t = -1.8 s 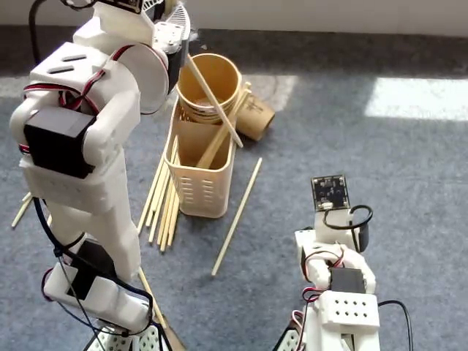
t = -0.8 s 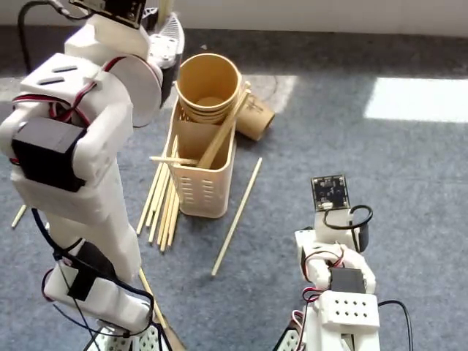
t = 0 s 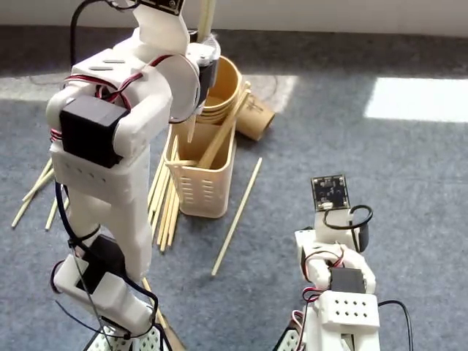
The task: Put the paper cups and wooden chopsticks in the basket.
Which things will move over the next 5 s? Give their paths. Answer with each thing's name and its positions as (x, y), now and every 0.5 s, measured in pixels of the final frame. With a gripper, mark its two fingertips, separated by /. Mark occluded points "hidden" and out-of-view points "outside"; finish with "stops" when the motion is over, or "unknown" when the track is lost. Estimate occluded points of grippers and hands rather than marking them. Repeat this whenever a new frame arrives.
wooden chopstick: (200, 66) (220, 126) (223, 136) stops
wooden chopstick: (69, 154) (69, 154) (69, 154) (71, 155) (73, 156) (74, 141) hidden (194, 55) (204, 92) (217, 127) (227, 143)
wooden chopstick: hidden hidden (97, 150) (100, 156) (103, 161) (106, 165) stops
left gripper: (211, 36)/(200, 32) (220, 39)/(203, 34) (108, 28)/(91, 26) (98, 91)/(79, 86) (88, 155)/(67, 147) (80, 147)/(68, 143) (101, 76)/(94, 74) (171, 20)/(162, 18) (211, 10)/(199, 8) (176, 65)/(159, 60) (111, 155)/(92, 148)

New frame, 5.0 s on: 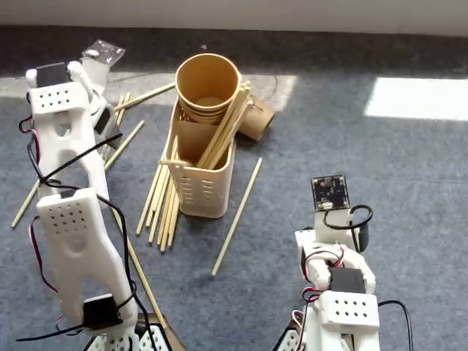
wooden chopstick: (110, 145) (111, 145) (110, 133) hidden hidden (205, 51) (208, 98) (211, 145) (212, 173) stops
wooden chopstick: (148, 95) (148, 95) (156, 90) (159, 99) (157, 108) stops
wooden chopstick: (107, 166) (107, 166) (105, 150) hidden hidden hidden hidden hidden (136, 169) stops
left gripper: (111, 155)/(92, 148) (117, 159)/(98, 152) (112, 148)/(100, 142) (125, 74)/(118, 70) (168, 31)/(159, 28) (220, 31)/(209, 27) (184, 72)/(170, 67) (148, 113)/(130, 107) (141, 161)/(122, 154) (141, 134)/(122, 128) (135, 113)/(118, 107)

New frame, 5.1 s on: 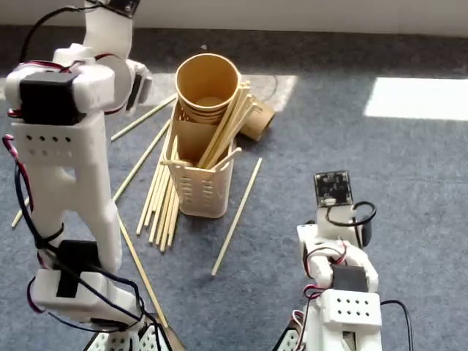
beige plastic basket: (203, 152) (203, 152) (203, 152) (204, 153) (216, 152) (231, 149) (265, 147) (301, 151) (332, 157) (349, 164) (363, 171)
stack of brown paper cups: (208, 95) (208, 95) (209, 95) (210, 97) (218, 94) (229, 91) (261, 88) (299, 91) (335, 96) (360, 110) (379, 122)
wooden chopstick: (189, 165) (189, 165) (189, 166) (191, 167) (207, 169) (226, 171) (258, 170) (292, 171) (324, 176) (348, 186) (368, 195)
wooden chopstick: (223, 136) (223, 136) (223, 137) (224, 142) (236, 141) (250, 139) (284, 136) (321, 138) (355, 143) (378, 157) (396, 166)
wooden chopstick: (227, 143) (227, 143) (227, 143) (228, 148) (240, 147) (255, 145) (290, 143) (327, 144) (361, 150) (383, 162) (401, 171)
wooden chopstick: (212, 173) (212, 173) (212, 173) (213, 174) (227, 171) (243, 167) (278, 163) (314, 165) (347, 171) (368, 182) (385, 193)
wooden chopstick: (237, 216) (237, 216) (237, 216) (237, 216) (244, 218) (253, 220) (262, 226) (270, 230) (275, 233) stops
left gripper: (135, 110)/(117, 105) (60, 121)/(41, 120) (10, 129)/(0, 132) (10, 129)/(0, 132) (9, 130)/(0, 132) (8, 130)/(0, 132) (8, 130)/(0, 132) (15, 130)/(2, 132) (25, 129)/(8, 131) (42, 125)/(24, 126) (68, 121)/(50, 121)
right gripper: (322, 225)/(333, 225) (268, 150)/(290, 146) (218, 136)/(246, 129) (220, 149)/(241, 144) (235, 147)/(251, 143) (254, 140)/(265, 138) (293, 135)/(302, 135) (329, 137)/(339, 138) (361, 143)/(371, 146) (383, 157)/(392, 160) (401, 163)/(414, 168)

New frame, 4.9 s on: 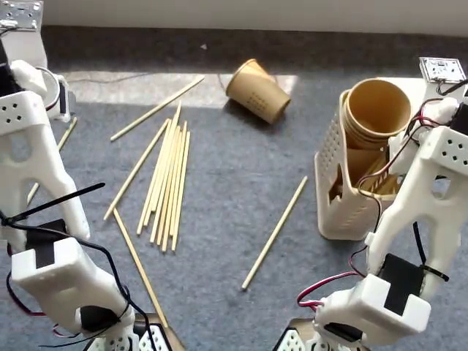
beige plastic basket: (358, 168) (380, 183) (381, 183) (382, 183) (394, 194) (391, 191) (388, 181) stops
stack of brown paper cups: (375, 118) (396, 135) (399, 135) (401, 135) (425, 161) (417, 156) (407, 133) (406, 128) stops
wooden chopstick: (362, 192) (393, 211) (399, 211) (399, 211) (414, 228) (411, 225) (411, 179) (412, 168) stops
wooden chopstick: (391, 165) (415, 174) (418, 173) (418, 173) (429, 209) (426, 204) (423, 170) (423, 162) stops
wooden chopstick: (396, 170) (421, 178) (425, 176) (429, 178) (432, 216) (431, 211) (428, 177) (428, 169) stops
wooden chopstick: (380, 189) (404, 210) (407, 211) (408, 212) (421, 230) (424, 224) (424, 184) (423, 175) stops
wooden chopstick: (155, 177) (155, 177) (155, 177) (155, 177) (156, 177) (156, 177) (156, 177) (156, 177) (158, 177) (156, 147) (201, 153)
wooden chopstick: (165, 184) (165, 184) (165, 184) (165, 184) (164, 184) (164, 184) (164, 184) (164, 184) (163, 184) (158, 152) (206, 158)
wooden chopstick: (169, 188) (169, 188) (169, 188) (169, 188) (168, 188) (167, 188) (167, 188) (167, 188) (165, 187) (159, 155) (204, 162)
wooden chopstick: (173, 192) (173, 192) (173, 192) (173, 192) (170, 192) (170, 192) (170, 192) (170, 192) (167, 191) (160, 157) hidden
wooden chopstick: (161, 170) (161, 170) (161, 170) (161, 170) (161, 170) (161, 170) (161, 170) (161, 170) (163, 170) (161, 139) hidden
wooden chopstick: (167, 156) (167, 156) (167, 156) (167, 156) (167, 156) (167, 156) (167, 156) (167, 156) (168, 157) (167, 128) hidden
left gripper: (62, 121)/(44, 121) (91, 121)/(72, 119) (119, 134)/(101, 129) (162, 162)/(143, 153) (173, 171)/(152, 162) (175, 171)/(154, 162) (175, 170)/(154, 161) (175, 170)/(154, 161) (174, 167)/(160, 161) (168, 142)/(158, 137) (245, 84)/(236, 77)
right gripper: (396, 165)/(406, 169) (424, 157)/(445, 165) (461, 168)/(467, 179) outside (424, 235)/(439, 246) (415, 226)/(431, 236) (442, 205)/(455, 214) outside (428, 303)/(434, 311) (431, 298)/(437, 305) (431, 296)/(437, 303)

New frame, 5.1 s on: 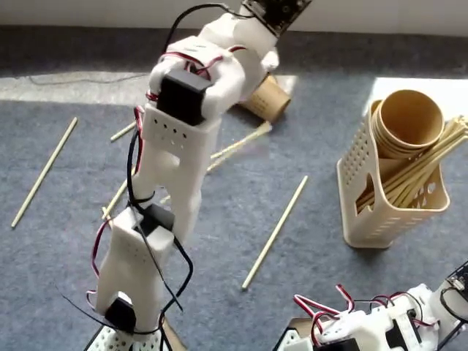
beige plastic basket: (388, 179) (388, 179) (388, 179) (388, 179) (388, 179) (388, 179) (388, 179) (388, 179) (388, 179) (387, 179) (374, 177)
stack of brown paper cups: (406, 128) (406, 128) (406, 128) (406, 128) (406, 128) (406, 128) (406, 128) (406, 128) (406, 128) (405, 128) (385, 127)
wooden chopstick: (412, 168) (412, 168) (412, 168) (412, 168) (412, 168) (412, 168) (412, 168) (412, 168) (412, 168) (411, 169) (390, 167)
wooden chopstick: (423, 162) (423, 162) (423, 162) (423, 162) (423, 162) (423, 162) (423, 162) (423, 162) (423, 162) (422, 163) (401, 163)
wooden chopstick: (428, 169) (428, 169) (428, 169) (428, 169) (428, 169) (428, 169) (428, 169) (428, 169) (428, 169) (427, 170) (396, 169)
wooden chopstick: (423, 175) (423, 175) (423, 175) (423, 175) (423, 175) (423, 175) (423, 175) (423, 175) (423, 175) (422, 175) (396, 173)
wooden chopstick: (212, 156) (203, 145) stops
wooden chopstick: (215, 165) (224, 189) stops
wooden chopstick: hidden (399, 62) hidden hidden hidden (381, 208) (381, 207) (381, 206) (381, 206) (377, 206) (368, 207)
wooden chopstick: hidden (411, 42) hidden hidden hidden (420, 209) (418, 204) (416, 200) (414, 199) (412, 199) (393, 193)
left gripper: (265, 71)/(256, 64) (411, 60)/(402, 51) (444, 131)/(438, 122) (460, 168)/(455, 158) (386, 143)/(375, 124) (224, 73)/(208, 59) (168, 98)/(151, 90) (138, 120)/(121, 116) (148, 136)/(132, 132) (154, 146)/(139, 143) (155, 147)/(140, 144)
right gripper: (431, 296)/(437, 303) (426, 294)/(432, 301) (426, 294)/(432, 301) (426, 294)/(432, 301) (427, 289)/(434, 296) (430, 276)/(437, 285) outside outside outside (429, 188)/(451, 202) (404, 185)/(419, 192)

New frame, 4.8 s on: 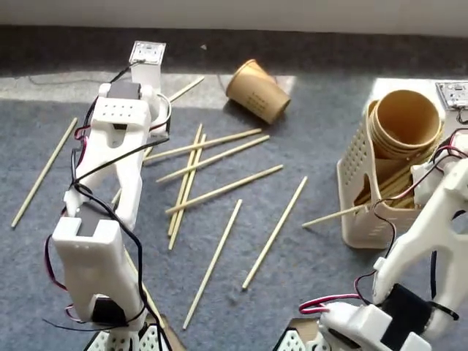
beige plastic basket: (386, 179) (356, 175) (327, 174) (366, 181) (357, 176) (335, 178) (295, 184) (287, 184) (299, 180) (304, 175) (308, 170)
stack of brown paper cups: (404, 128) (358, 124) (308, 128) (380, 132) (362, 127) (328, 132) (271, 138) (260, 136) (279, 131) (290, 125) (301, 120)
wooden chopstick: (409, 170) (363, 163) (322, 162) (355, 162) (341, 162) (318, 175) (288, 175) (292, 164) (309, 158) (318, 153) (327, 148)
wooden chopstick: (418, 166) (374, 159) (334, 156) (352, 155) (335, 155) (335, 165) (305, 164) (298, 155) (316, 151) (325, 149) (334, 147)
wooden chopstick: (423, 172) (356, 164) (301, 173) (350, 165) (336, 168) (314, 178) (266, 181) (254, 175) (271, 170) (285, 164) (299, 158)
wooden chopstick: (419, 177) (361, 167) (294, 189) (347, 176) (336, 178) (321, 189) (273, 197) (263, 193) (281, 187) (292, 181) (303, 176)
wooden chopstick: (275, 233) (273, 233) (273, 233) (273, 233) (272, 233) (265, 233) (248, 230) (241, 229) stops
wooden chopstick: (224, 189) (223, 190) (222, 190) (222, 190) (222, 190) (222, 190) (218, 185) (215, 178) (214, 175) stops
wooden chopstick: (368, 207) hidden hidden (340, 198) (341, 196) hidden (289, 205) (288, 209) (289, 214) (290, 211) (292, 209)
wooden chopstick: (409, 197) (368, 185) (304, 175) (358, 172) (358, 177) (330, 185) (272, 190) (262, 187) (282, 184) (303, 188) (323, 191)
right gripper: (419, 188)/(436, 197) (382, 181)/(394, 185) (349, 178)/(358, 178) (390, 190)/(399, 195) (381, 187)/(390, 190) (363, 188)/(371, 186) (324, 186)/(333, 182) (317, 182)/(327, 179) (334, 171)/(347, 170) (352, 139)/(374, 140) (369, 107)/(402, 111)

